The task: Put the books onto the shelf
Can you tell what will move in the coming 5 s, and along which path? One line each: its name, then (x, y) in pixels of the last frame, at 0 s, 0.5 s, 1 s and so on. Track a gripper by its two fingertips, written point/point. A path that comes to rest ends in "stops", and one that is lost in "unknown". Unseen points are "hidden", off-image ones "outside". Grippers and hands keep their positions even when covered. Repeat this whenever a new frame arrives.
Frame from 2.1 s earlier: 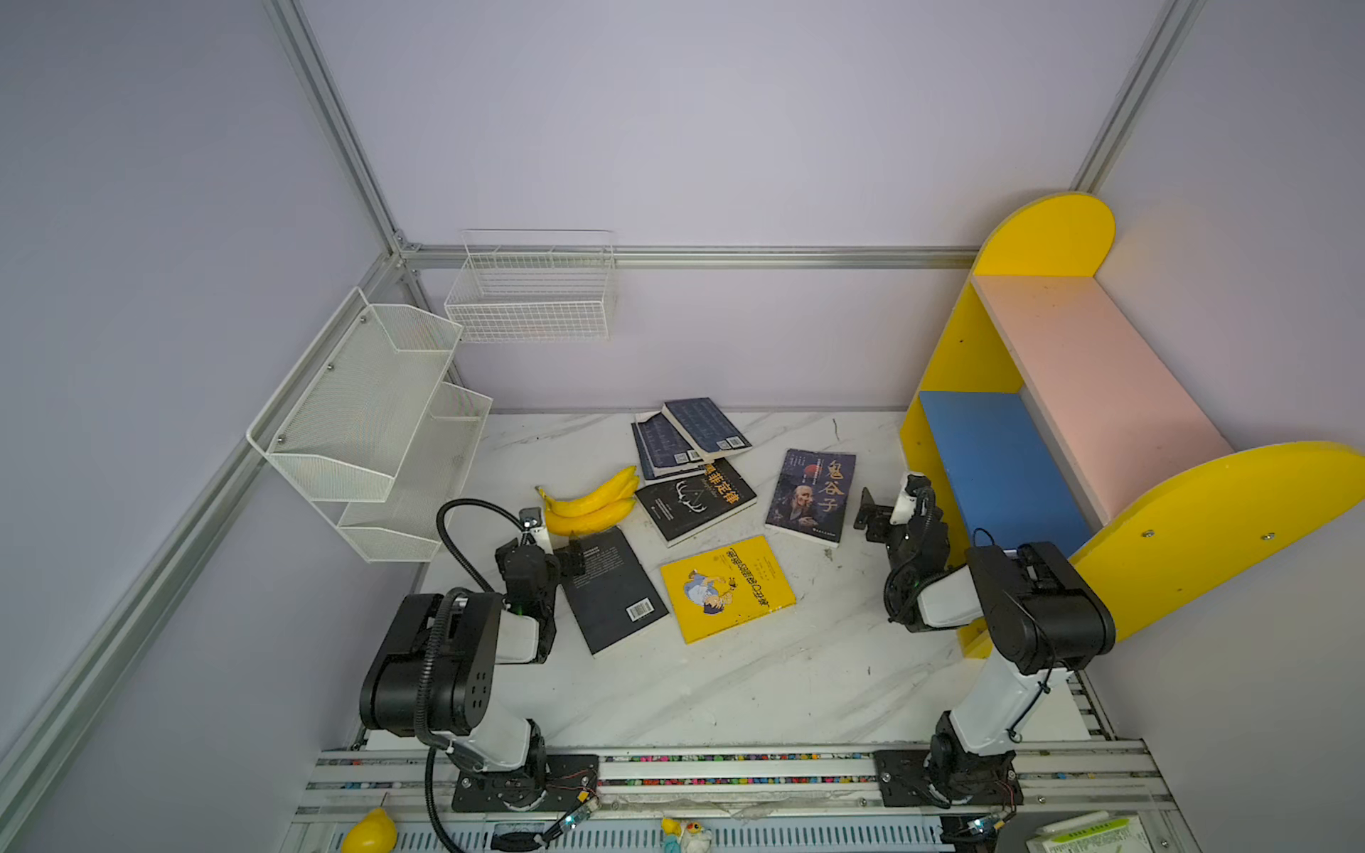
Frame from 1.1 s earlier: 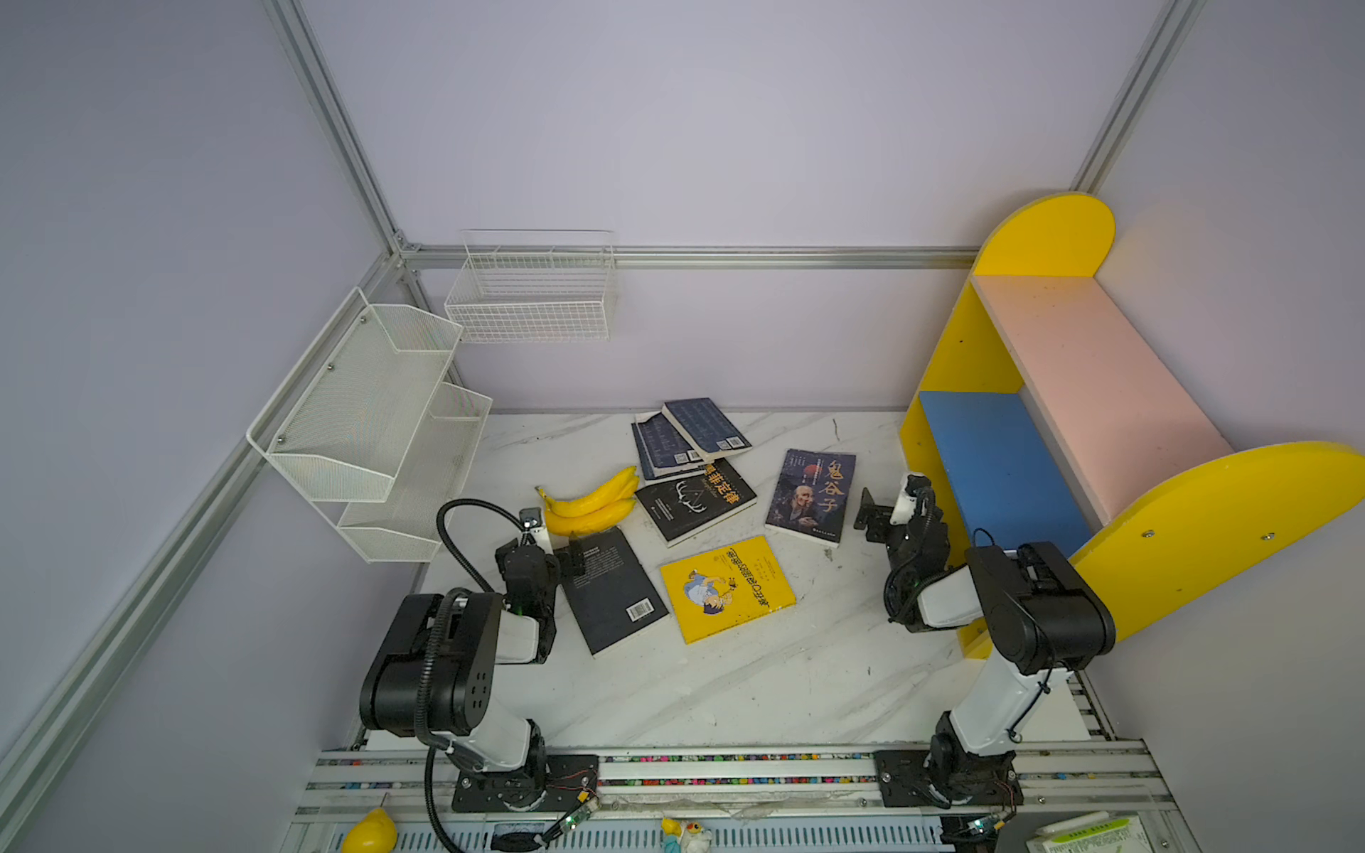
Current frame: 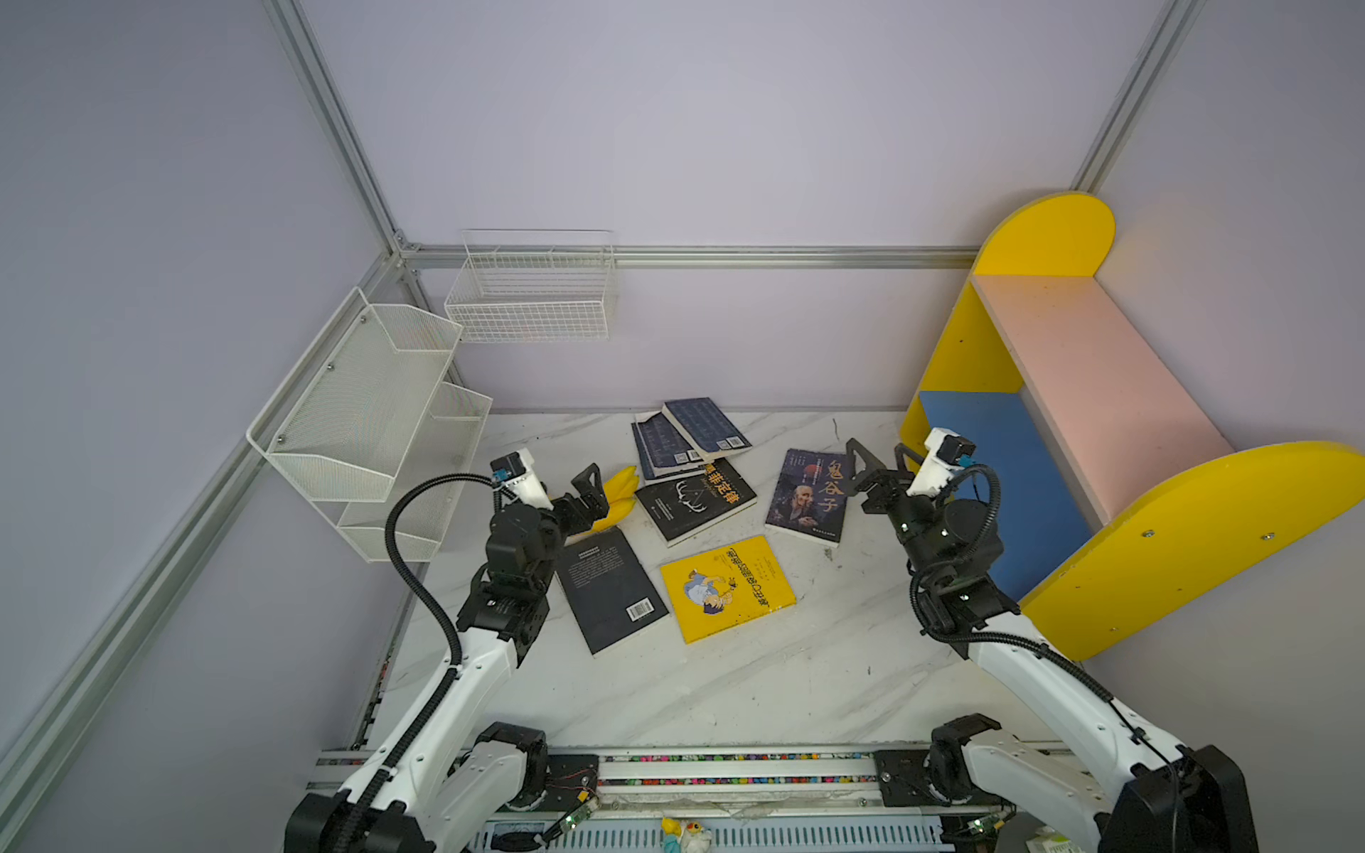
yellow book: (727, 586) (727, 586) (727, 586) (727, 586) (727, 586) (728, 586) (734, 582) (740, 558) (732, 517) (722, 509) (710, 517)
robot's left gripper: (552, 486)/(601, 470) (610, 496)/(654, 481) (621, 472)/(670, 463) (644, 498)/(688, 488) (664, 532)/(706, 522) (666, 594)/(710, 579) (683, 581)/(722, 566) (700, 560)/(715, 555) (716, 474)/(729, 473) (644, 458)/(678, 450) (636, 549)/(668, 521)
robot's right gripper: (844, 444)/(888, 448) (775, 457)/(820, 464) (770, 452)/(819, 461) (803, 446)/(849, 462) (776, 498)/(819, 507) (751, 552)/(789, 549) (758, 573)/(789, 570) (761, 571)/(790, 571) (751, 550)/(778, 554) (736, 513)/(764, 519) (718, 454)/(748, 457)

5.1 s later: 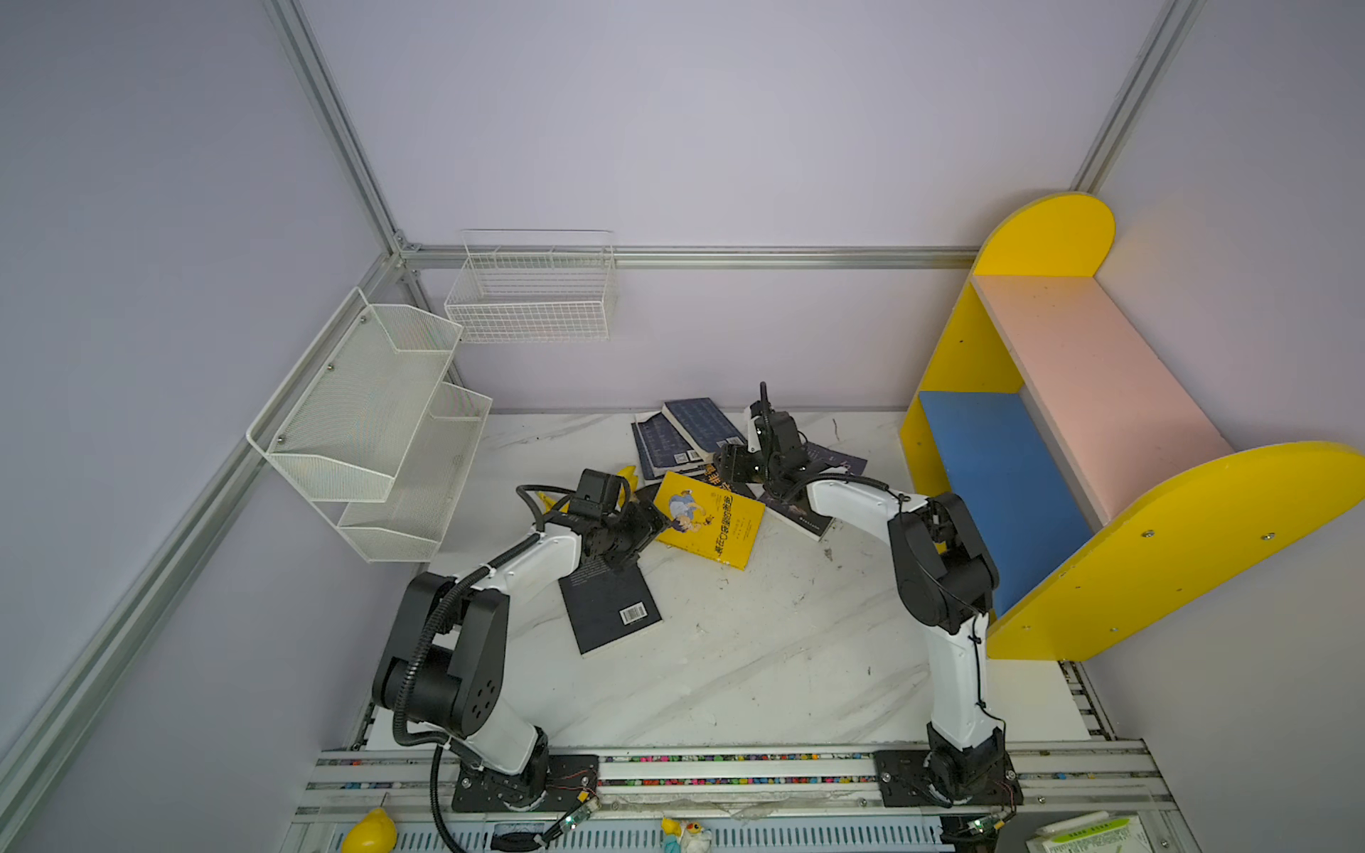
yellow book: (708, 518) (709, 527) (706, 523) (730, 476) (758, 423) (783, 392) (807, 372) (830, 352) (848, 340) (852, 338) (871, 352)
robot's left gripper: (642, 554)/(672, 522) (673, 552)/(696, 520) (688, 533)/(702, 514) (690, 538)/(693, 535) (727, 444)/(730, 441) (844, 428)/(846, 426) (892, 451)/(894, 449) (838, 370)/(839, 367) (836, 347)/(837, 344) stops
robot's right gripper: (712, 461)/(742, 462) (709, 507)/(731, 507) (711, 529)/(729, 530) (712, 529)/(729, 532) (752, 402)/(795, 411) (902, 366)/(946, 391) (899, 397)/(943, 425) (864, 437)/(887, 466) (837, 414)/(849, 436) (835, 395)/(838, 407) (837, 394)/(837, 398)

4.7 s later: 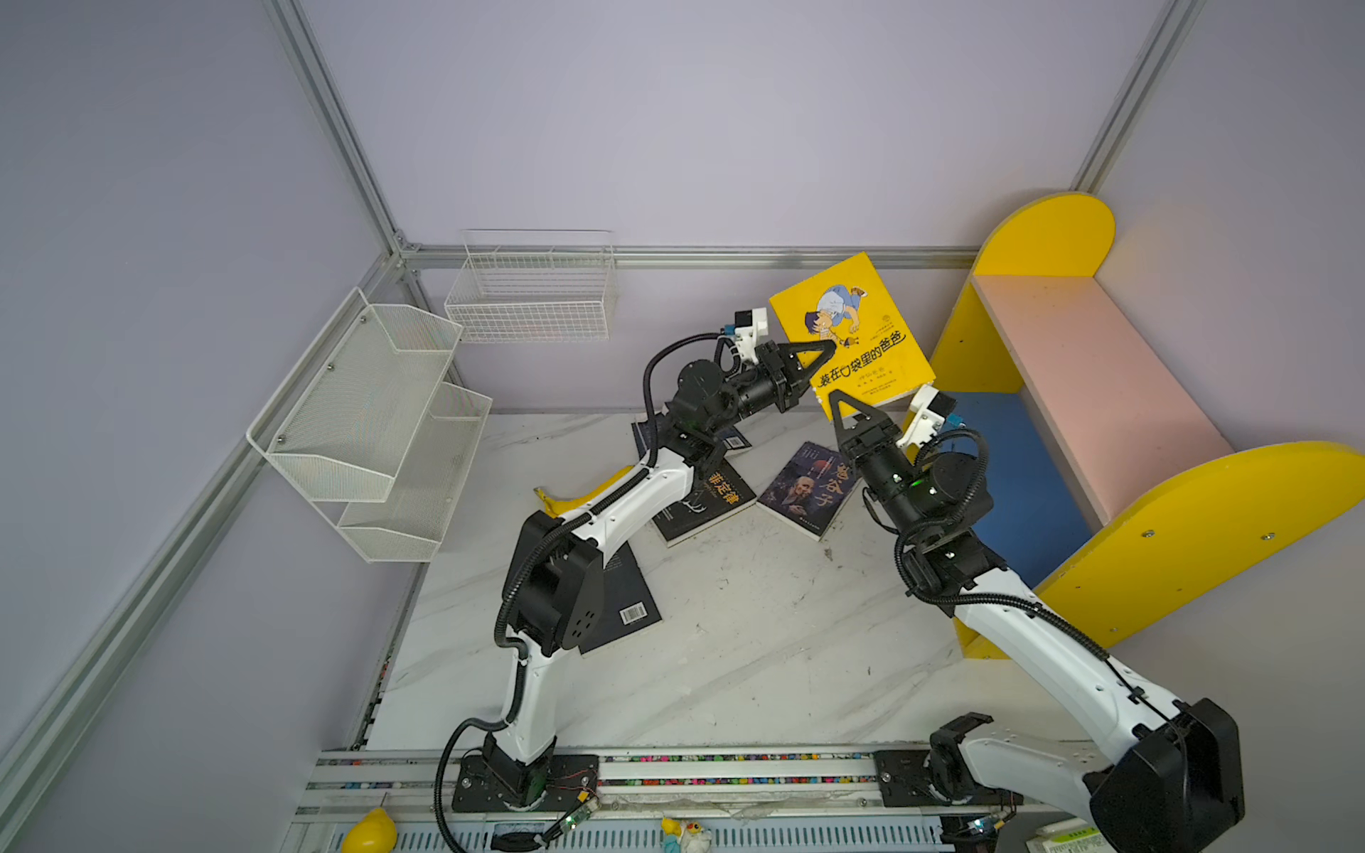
yellow book: (851, 339) (881, 358) (907, 377) (933, 397) (960, 416) (975, 418) (990, 419) (990, 417) (980, 415) stops
robot's left gripper: (835, 348)/(835, 345) (803, 361)/(803, 341) (734, 369)/(738, 348) (726, 382)/(731, 360) (711, 383)/(716, 361) (707, 399)/(713, 376) stops
robot's right gripper: (832, 393)/(833, 402) (864, 395)/(864, 400) (915, 423)/(916, 428) (918, 438)/(920, 444) (932, 429)/(933, 434) (948, 426)/(949, 432) (972, 435)/(972, 441) (957, 430)/(958, 436) (956, 427)/(958, 440) (961, 422)/(967, 459) (966, 432)/(977, 472)

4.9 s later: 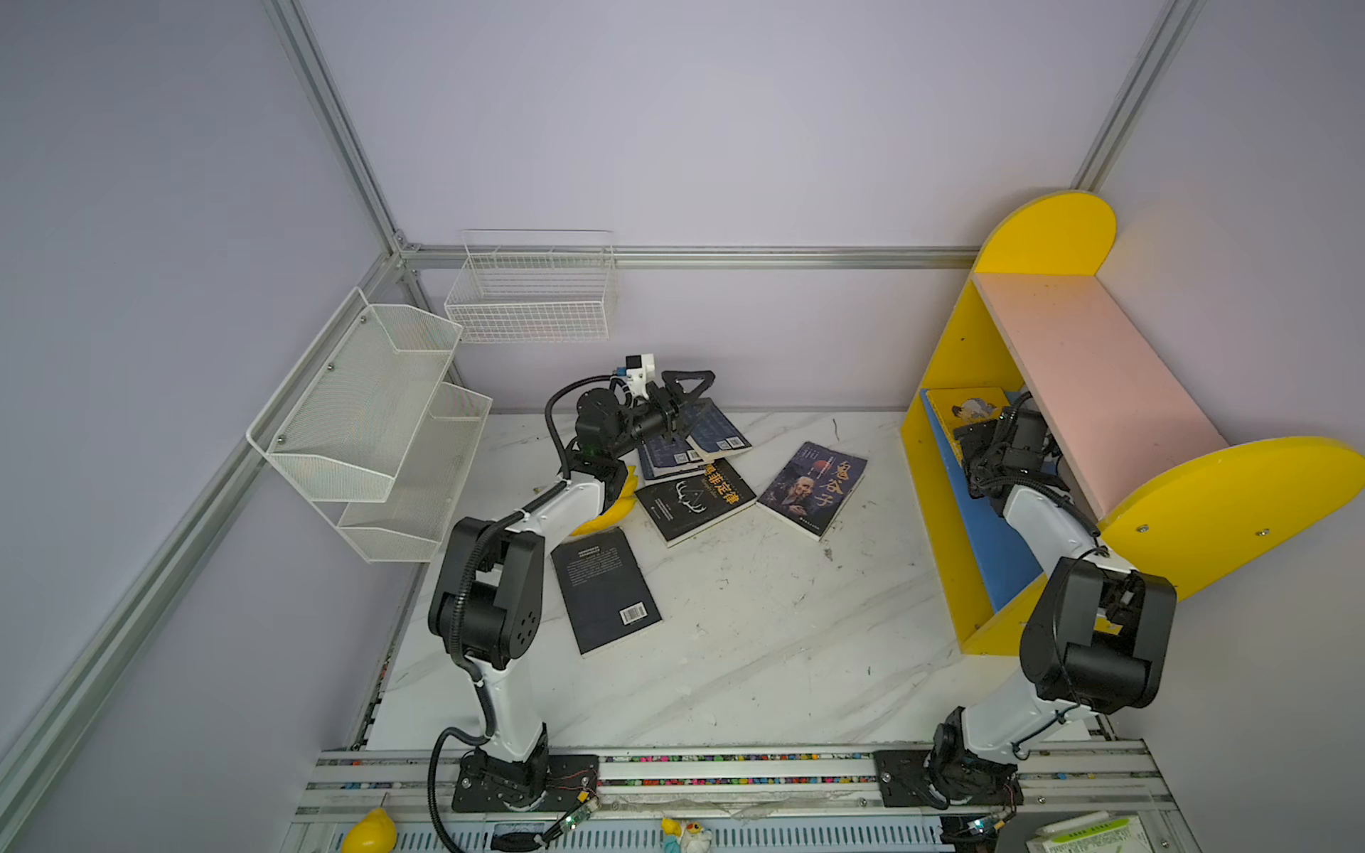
robot's right gripper: (967, 430)/(977, 471) (961, 435)/(973, 473) (949, 430)/(962, 466) (961, 433)/(980, 469) (965, 436)/(978, 467) (978, 457)/(979, 462) stops

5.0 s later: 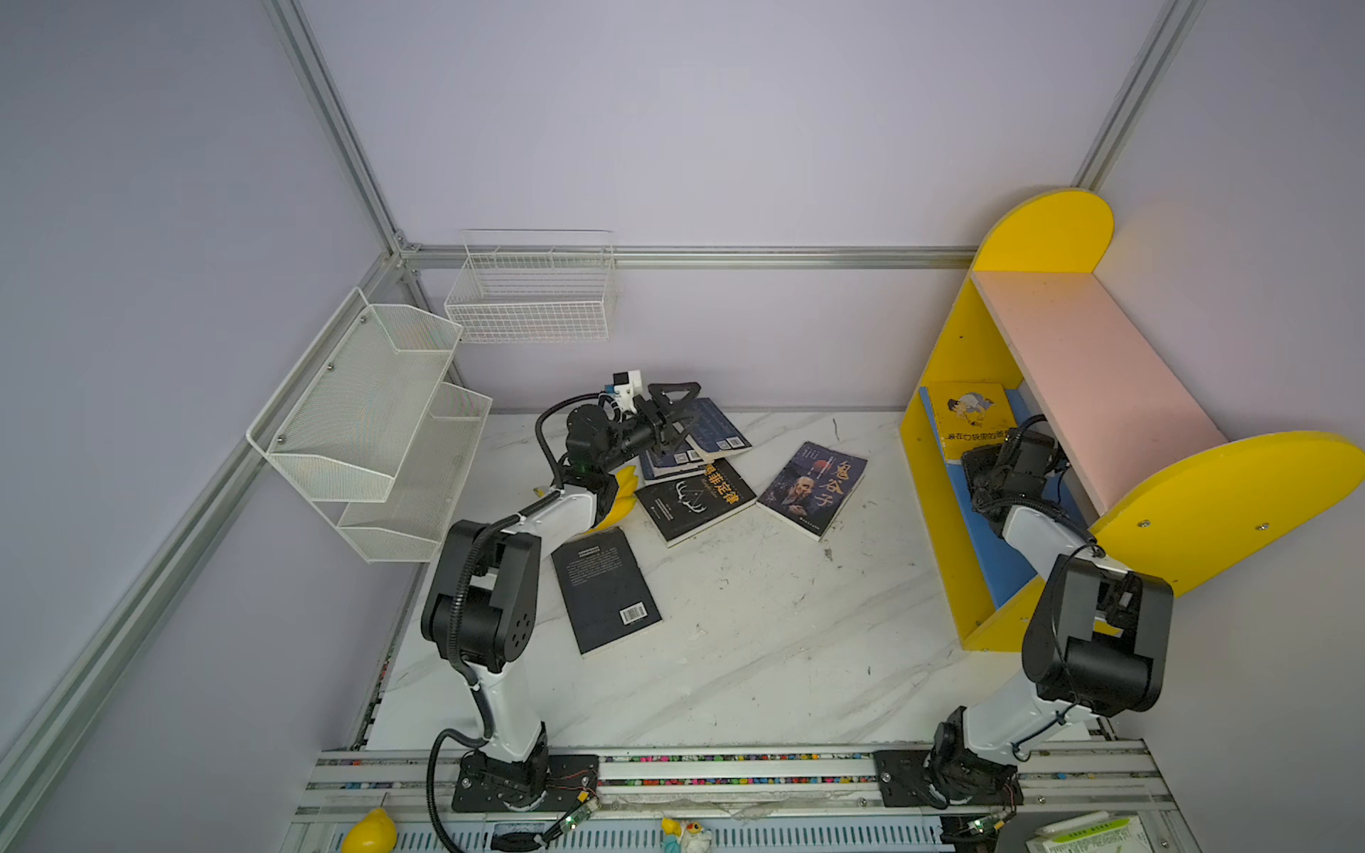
robot's right gripper: (973, 454)/(975, 463) (979, 456)/(980, 458) (971, 447)/(972, 448) (961, 442)/(967, 463) (938, 449)/(940, 479) (936, 442)/(936, 470) (945, 447)/(944, 456) (947, 445)/(947, 452) (951, 452)/(950, 459) (942, 447)/(942, 453) (940, 448)/(940, 454)

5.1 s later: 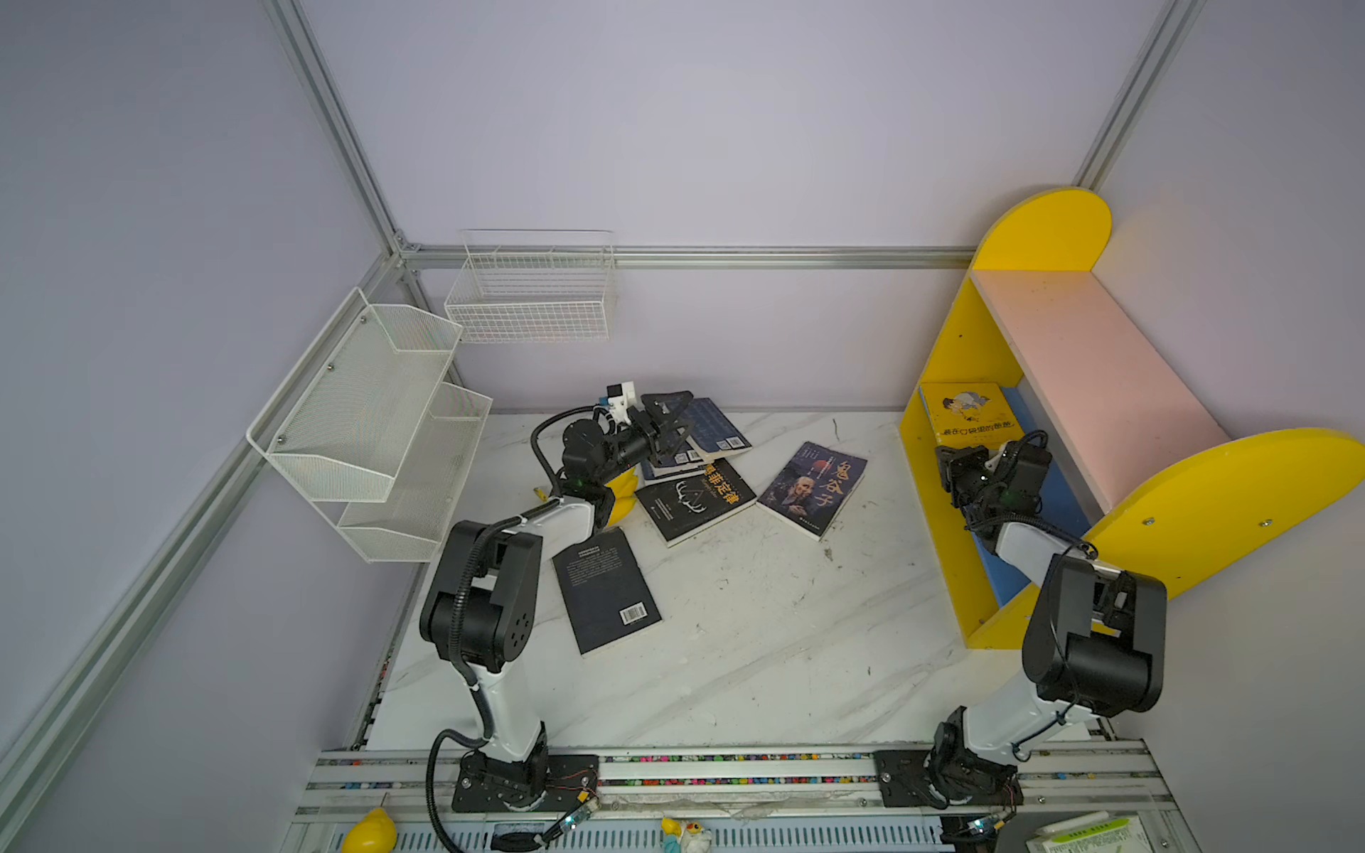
robot's right gripper: (940, 449)/(940, 455) (947, 450)/(947, 456) (953, 450)/(953, 455) (956, 449)/(956, 455) (951, 450)/(952, 455) (948, 450)/(949, 456) (947, 450)/(948, 456) (945, 448)/(946, 453) (947, 442)/(948, 459) (955, 438)/(956, 470) (946, 447)/(955, 478)

